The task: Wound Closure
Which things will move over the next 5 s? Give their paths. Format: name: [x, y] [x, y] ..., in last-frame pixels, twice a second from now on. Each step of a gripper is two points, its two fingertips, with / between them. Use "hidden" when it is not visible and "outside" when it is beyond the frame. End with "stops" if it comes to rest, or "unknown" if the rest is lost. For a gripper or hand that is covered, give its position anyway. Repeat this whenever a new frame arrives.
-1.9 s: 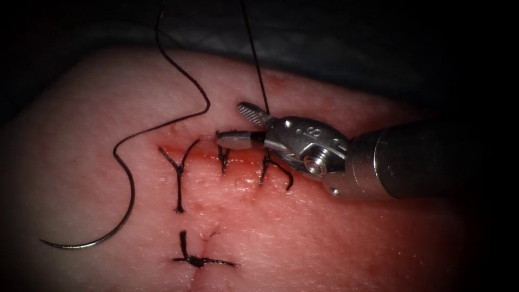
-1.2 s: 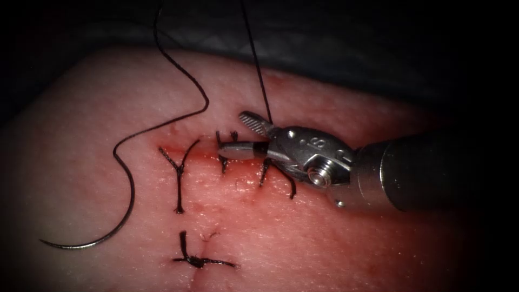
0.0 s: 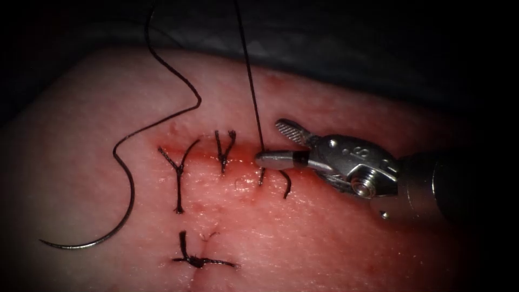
black suture thread with curved needle: [179, 102] [180, 102] [181, 102] [182, 102] [183, 102] [184, 102] [185, 101] [184, 100] [184, 100] [192, 101] [203, 106]
right gripper: [277, 122]/[255, 159] [268, 115]/[245, 151] [259, 108]/[235, 143] [249, 103]/[224, 138] [242, 101]/[217, 136] [235, 98]/[209, 132] [227, 104]/[213, 119] [253, 105]/[239, 124] [311, 100]/[289, 131] [358, 97]/[338, 123] [372, 99]/[351, 126]

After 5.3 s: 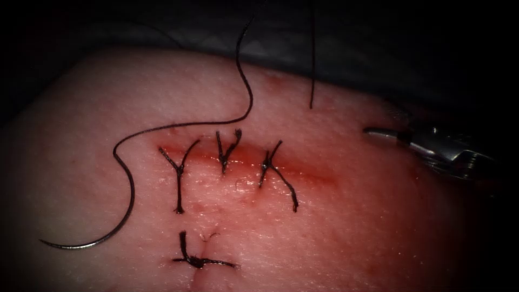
black suture thread with curved needle: [207, 114] [214, 121] [211, 125] [205, 127] [200, 127] [195, 127] [188, 127] [183, 127] [188, 127] stops
left gripper: outside [349, 9]/[349, 18] [319, 41]/[320, 53] [298, 63]/[303, 96] [259, 63]/[261, 102] [220, 64]/[218, 107] [183, 71]/[178, 115] [146, 76]/[142, 116] [130, 43]/[133, 82] [153, 44]/[153, 83] [176, 80]/[171, 132]
right gripper: [384, 100]/[363, 131] [393, 104]/[373, 134] [394, 105]/[374, 136] [393, 106]/[373, 137] [393, 106]/[372, 138] [393, 107]/[370, 138] [391, 107]/[369, 139] [389, 107]/[367, 139] [387, 105]/[365, 137] [384, 101]/[364, 135] [377, 98]/[358, 137]

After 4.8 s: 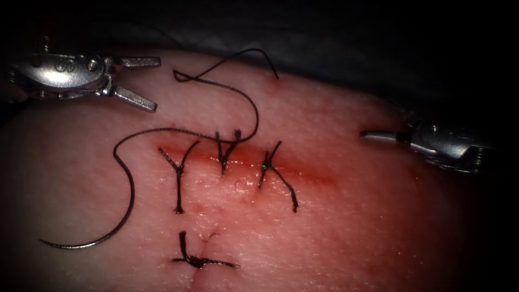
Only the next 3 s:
left gripper: [160, 62]/[156, 108] [200, 108]/[194, 168] [253, 155]/[244, 228] [286, 185]/[276, 245] [298, 191]/[289, 242] [302, 191]/[295, 230] [302, 200]/[300, 208]
right gripper: [379, 98]/[360, 135] [373, 98]/[354, 140] [371, 98]/[354, 140] [371, 99]/[354, 140] [369, 100]/[352, 140] stops

